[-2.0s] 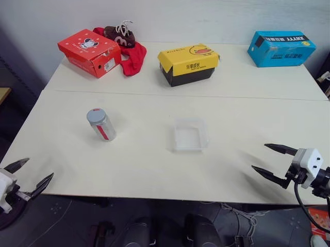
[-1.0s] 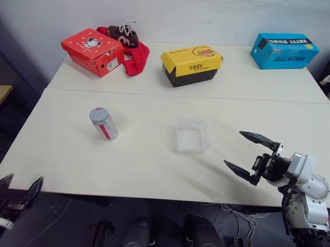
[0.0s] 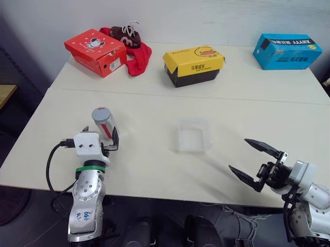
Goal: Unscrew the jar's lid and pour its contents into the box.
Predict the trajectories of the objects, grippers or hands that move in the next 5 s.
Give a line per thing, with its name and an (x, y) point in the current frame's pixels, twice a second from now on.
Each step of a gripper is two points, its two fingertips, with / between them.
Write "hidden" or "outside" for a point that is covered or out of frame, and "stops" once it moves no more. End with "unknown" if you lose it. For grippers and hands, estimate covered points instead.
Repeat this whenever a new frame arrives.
silver jar with red stripe: (106, 125) (105, 125) (110, 121) (130, 114) (169, 124) (170, 124) (170, 123) (169, 123) (167, 119) (173, 121) (173, 123)
gray round lid: (101, 114) (100, 115) (104, 111) (125, 100) (169, 109) (170, 111) (169, 110) (168, 109) (167, 105) (173, 108) (173, 110)
left gripper: (88, 126)/(115, 126) (94, 119)/(118, 119) (103, 113)/(121, 115) (133, 103)/(145, 115) (177, 113)/(180, 133) (178, 114)/(181, 134) (178, 113)/(180, 134) (177, 113)/(179, 134) (175, 109)/(178, 129) (181, 111)/(184, 130) (182, 113)/(184, 132)
right gripper: (244, 139)/(228, 165) (243, 135)/(226, 161) (241, 128)/(223, 152) (221, 108)/(204, 130) (173, 96)/(158, 119) (168, 96)/(154, 120) (168, 95)/(159, 122) (168, 94)/(163, 125) (170, 92)/(163, 124) (167, 89)/(155, 116) (170, 91)/(160, 118)

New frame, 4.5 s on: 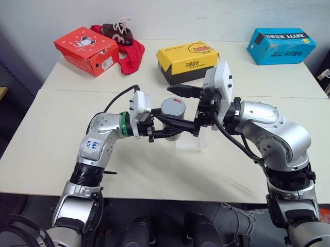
silver jar with red stripe: (173, 121) (173, 123) (172, 126) (172, 127) (173, 128) (173, 127) (173, 127) (173, 127) (173, 128) (174, 131) (174, 132)
gray round lid: (173, 108) (173, 110) (172, 113) (172, 114) (173, 115) (173, 114) (173, 114) (173, 114) (173, 115) (175, 118) (175, 120)
left gripper: (181, 111)/(184, 130) (182, 113)/(184, 132) (182, 115)/(185, 134) (182, 116)/(185, 136) (183, 117)/(186, 136) (183, 116)/(186, 136) (183, 116)/(186, 135) (182, 116)/(185, 135) (182, 118)/(185, 137) (184, 121)/(186, 140) (184, 122)/(187, 142)
right gripper: (167, 89)/(155, 116) (170, 91)/(160, 118) (174, 93)/(166, 120) (175, 92)/(169, 120) (162, 94)/(153, 122) (163, 93)/(152, 120) (167, 94)/(157, 121) (172, 98)/(166, 125) (169, 101)/(165, 126) (162, 103)/(159, 118) (165, 104)/(161, 121)

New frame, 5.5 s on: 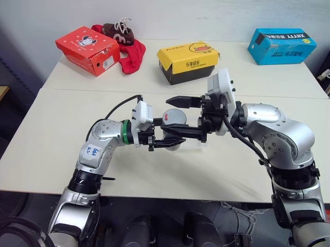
silver jar with red stripe: (174, 131) (174, 131) (168, 126) (161, 115) (165, 102) (177, 98) (189, 94) (202, 90) (169, 86) (103, 106) (72, 124)
gray round lid: (174, 118) (176, 112) (212, 110) (266, 130) (275, 144) (279, 146) (283, 148) (286, 149) (277, 144) (274, 142) (277, 146)
dark oblong pellet: hidden hidden hidden hidden hidden hidden hidden (200, 136) (193, 135) (190, 135) (193, 135)
round brown pellet: hidden hidden hidden hidden hidden hidden hidden (205, 134) (199, 132) (197, 132) (199, 133)
left gripper: (184, 121)/(186, 140) (183, 121)/(186, 140) (177, 116)/(180, 135) (169, 106)/(173, 123) (172, 95)/(176, 111) (184, 92)/(189, 104) (198, 88)/(204, 97) (212, 83)/(218, 90) (172, 82)/(180, 93) (101, 97)/(116, 102) (65, 116)/(84, 119)
right gripper: (166, 101)/(160, 127) (166, 99)/(163, 117) (207, 99)/(200, 111) (271, 116)/(255, 125) (288, 121)/(266, 133) (274, 130)/(254, 145) (267, 140)/(247, 155) (259, 150)/(240, 164) (254, 140)/(235, 158) (235, 126)/(219, 151) (224, 127)/(211, 153)

